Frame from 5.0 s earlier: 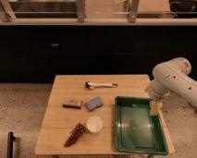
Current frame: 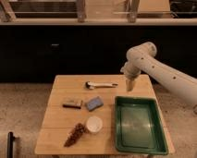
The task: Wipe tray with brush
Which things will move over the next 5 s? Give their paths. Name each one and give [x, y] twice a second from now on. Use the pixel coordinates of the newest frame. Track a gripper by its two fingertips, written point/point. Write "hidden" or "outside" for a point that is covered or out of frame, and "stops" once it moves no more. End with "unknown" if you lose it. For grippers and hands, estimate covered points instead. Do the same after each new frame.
robot's right gripper: [128, 89]/[122, 71] [125, 88]/[119, 70] [124, 87]/[116, 69] [122, 86]/[113, 70] [119, 86]/[109, 70] [117, 86]/[107, 71] [117, 86]/[105, 72] [115, 85]/[103, 72] [113, 85]/[101, 73] [112, 86]/[100, 73] [111, 86]/[99, 75]

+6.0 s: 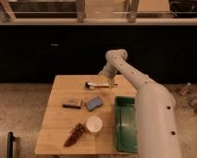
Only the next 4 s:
white dish brush: [100, 85] [100, 84] [101, 84] [101, 83] [101, 83] [101, 82] [101, 81] stops
robot's right gripper: [109, 87]/[98, 75] [107, 87]/[97, 74] [107, 88]/[98, 76] [107, 91]/[99, 79] [106, 90]/[99, 81] [104, 87]/[102, 84] [104, 83]/[103, 82] [105, 81]/[104, 80] [105, 78]/[104, 77]

